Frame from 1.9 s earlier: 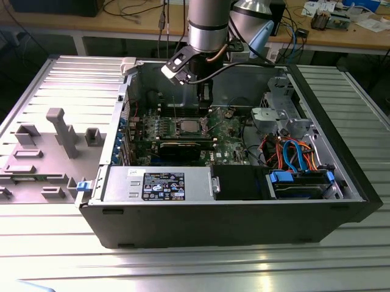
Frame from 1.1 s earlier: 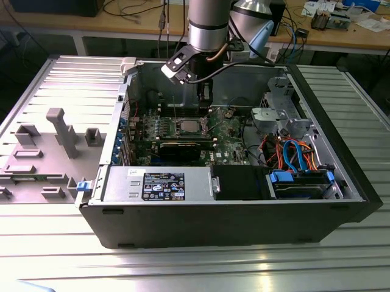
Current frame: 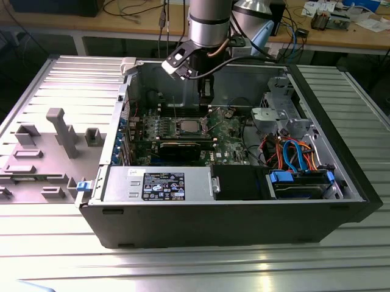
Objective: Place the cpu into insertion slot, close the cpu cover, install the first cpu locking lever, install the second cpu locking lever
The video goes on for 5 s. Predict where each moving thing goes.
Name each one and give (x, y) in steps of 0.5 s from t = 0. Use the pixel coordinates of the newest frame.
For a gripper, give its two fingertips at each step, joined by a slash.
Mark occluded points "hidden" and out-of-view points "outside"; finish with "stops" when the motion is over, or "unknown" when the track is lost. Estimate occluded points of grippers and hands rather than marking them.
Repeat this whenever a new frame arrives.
gripper: (203, 110)/(203, 110) (209, 110)/(208, 110) (210, 111)/(210, 110) (211, 111)/(211, 110) (211, 111)/(211, 110) (211, 111)/(211, 110) (212, 111)/(212, 110) (215, 111)/(215, 110) (220, 111)/(220, 111) (225, 112)/(225, 111) (226, 112)/(226, 112)

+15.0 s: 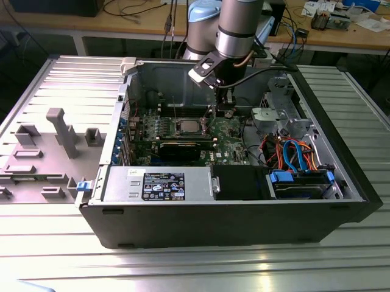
gripper: (219, 116)/(219, 115) (218, 116)/(218, 115) (218, 116)/(218, 115) (217, 116)/(217, 116) (217, 116)/(217, 116) (217, 116)/(217, 116) (216, 116)/(216, 116) (215, 116)/(215, 116) (212, 116)/(212, 116) stops

